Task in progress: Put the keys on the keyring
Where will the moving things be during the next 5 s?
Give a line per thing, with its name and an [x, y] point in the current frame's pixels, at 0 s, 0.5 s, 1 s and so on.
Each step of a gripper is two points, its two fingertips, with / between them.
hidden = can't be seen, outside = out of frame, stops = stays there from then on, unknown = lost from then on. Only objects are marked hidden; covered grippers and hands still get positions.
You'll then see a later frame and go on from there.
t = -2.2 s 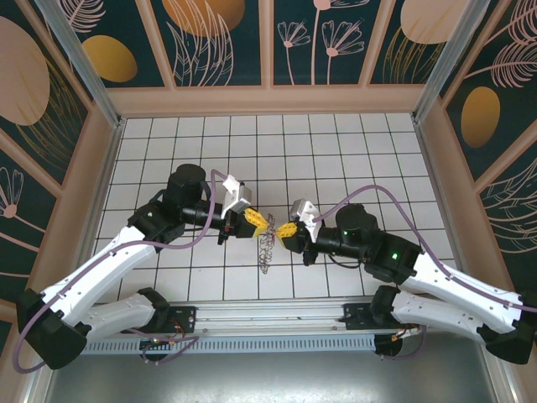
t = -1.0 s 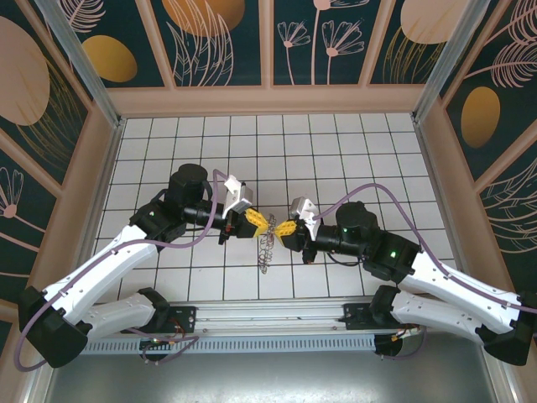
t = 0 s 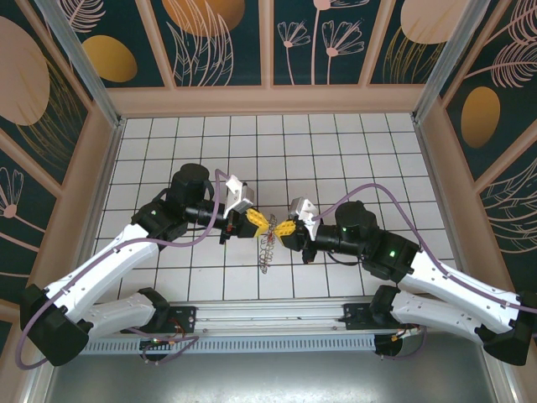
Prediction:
robot's right gripper: [276, 232]/[276, 232] [276, 231]/[276, 231] [275, 232]/[275, 232] [275, 230]/[275, 230] [275, 231]/[275, 231] [272, 232]/[273, 230] [282, 232]/[287, 223] [274, 228]/[279, 219] [269, 231]/[272, 223] stops

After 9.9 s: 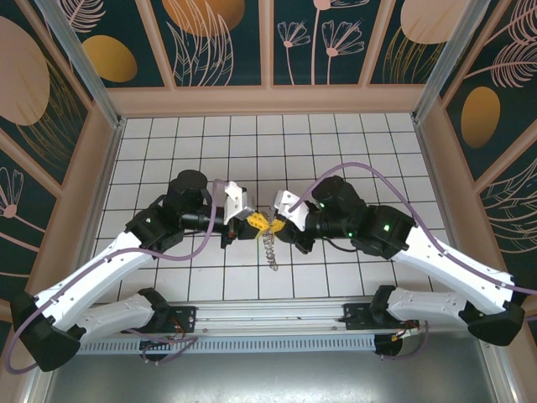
metal keyring holder with small rings: [269, 239] [269, 239] [268, 238] [270, 229] [266, 232] [268, 233] [267, 232] [269, 229] [266, 233] stops
key with red head: [269, 237] [269, 236] [269, 235] [270, 225] [268, 230] [271, 231] [268, 230] [271, 226] [268, 231] stops
robot's left gripper: [268, 226]/[268, 227] [269, 225]/[269, 226] [269, 221]/[269, 221] [270, 210]/[270, 211] [269, 217]/[269, 218] [273, 217]/[273, 218] [272, 217]/[272, 217] [270, 210]/[271, 213] [271, 216]/[271, 217] stops
robot's right gripper: [272, 229]/[273, 228] [269, 231]/[271, 224] [271, 225]/[272, 221] [273, 213]/[273, 213] [273, 218]/[273, 218] [275, 223]/[277, 217] [273, 220]/[274, 219] [271, 214]/[272, 213] [273, 219]/[274, 218] [272, 221]/[275, 215] [272, 220]/[272, 219]

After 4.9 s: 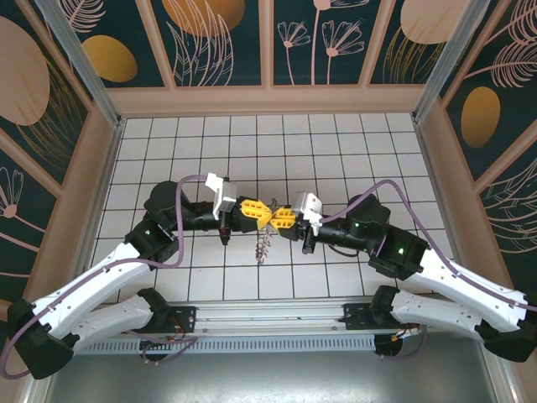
metal keyring holder with small rings: [266, 233] [269, 235] [270, 234] [272, 233] [272, 233] [269, 233] [268, 231] [271, 229] [270, 224] stops
key with red head: [268, 230] [271, 232] [272, 231] [272, 230] [272, 229] [270, 229] [270, 227] [271, 226] [270, 222] stops
robot's right gripper: [272, 219]/[272, 218] [272, 221]/[274, 217] [273, 214]/[273, 214] [273, 218]/[273, 218] [274, 217]/[275, 214] [272, 218]/[274, 210] [272, 213]/[272, 213] [275, 214]/[275, 214] [270, 213]/[272, 208] [272, 208]/[273, 205] [273, 209]/[276, 201]

